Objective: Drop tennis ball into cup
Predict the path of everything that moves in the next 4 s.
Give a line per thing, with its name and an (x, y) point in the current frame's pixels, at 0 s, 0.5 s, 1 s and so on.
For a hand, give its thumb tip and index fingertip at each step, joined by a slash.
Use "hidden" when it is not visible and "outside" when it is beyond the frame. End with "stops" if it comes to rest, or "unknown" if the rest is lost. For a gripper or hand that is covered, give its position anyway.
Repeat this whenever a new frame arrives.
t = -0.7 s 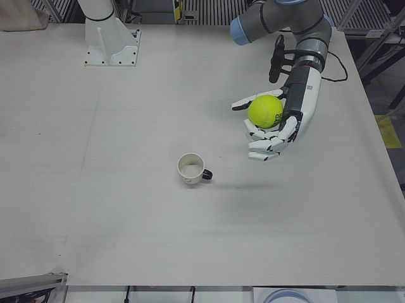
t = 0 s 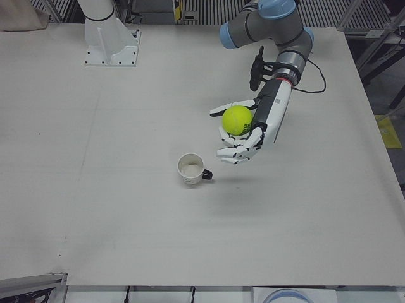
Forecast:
yellow tennis ball: (237, 121) (222, 133) (207, 143) (193, 150) (183, 155) (182, 158) (184, 161) (187, 165) (189, 168)
white five-fingered robot hand: (210, 114)/(220, 128) (200, 126)/(208, 140) (189, 136)/(195, 151) (177, 142)/(181, 159) (169, 146)/(172, 163) (169, 145)/(169, 162) (175, 136)/(174, 163) (183, 123)/(183, 163) (192, 110)/(192, 163)

